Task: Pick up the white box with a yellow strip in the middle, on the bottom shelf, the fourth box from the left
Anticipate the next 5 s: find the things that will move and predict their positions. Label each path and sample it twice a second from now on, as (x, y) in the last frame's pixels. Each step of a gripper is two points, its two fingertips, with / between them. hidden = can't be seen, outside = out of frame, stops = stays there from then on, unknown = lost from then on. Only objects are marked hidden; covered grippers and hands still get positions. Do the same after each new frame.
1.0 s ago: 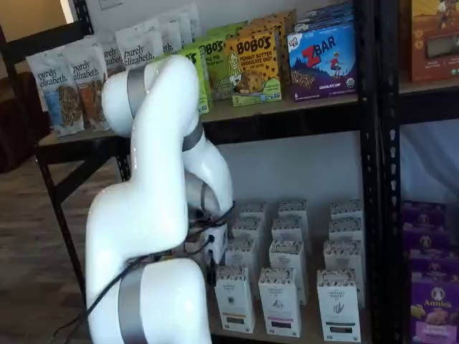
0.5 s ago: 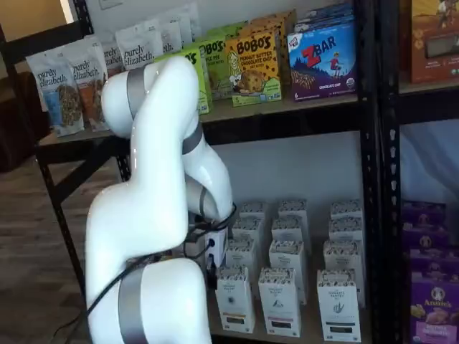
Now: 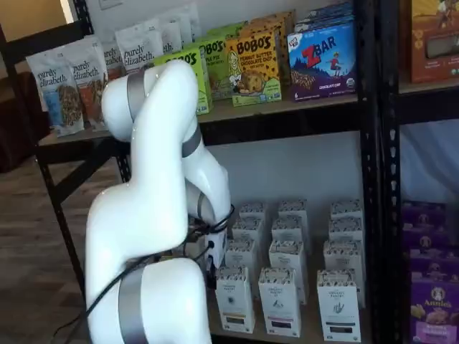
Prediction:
gripper: (212, 281)/(220, 259) (215, 284)/(222, 262) (218, 281)/(225, 258) (221, 279)/(228, 257) (224, 279)/(230, 257) (227, 280)/(233, 258) (229, 283)/(235, 262) (231, 285)/(237, 264) (232, 288)/(238, 267) (233, 287)/(237, 270) (232, 288)/(237, 271)

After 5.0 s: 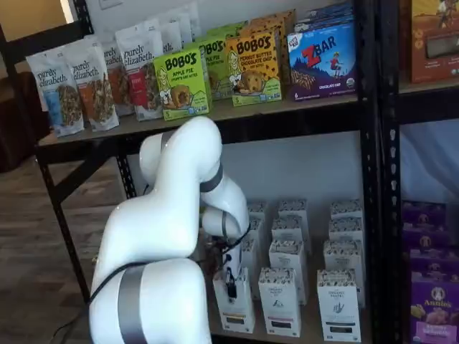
white box with yellow strip: (235, 300) (234, 300) (234, 301) (229, 305) (224, 307) (219, 310) (214, 312) (212, 309) (211, 302) (210, 294) (209, 288)
gripper: (232, 288)/(237, 271) (233, 286)/(236, 274) (233, 286)/(236, 275) (228, 290)/(231, 279) (221, 296)/(224, 284) (216, 296)/(220, 283) (211, 293)/(215, 280) (207, 290)/(212, 277) (205, 284)/(210, 271) (205, 276)/(209, 263) (203, 271)/(208, 258)

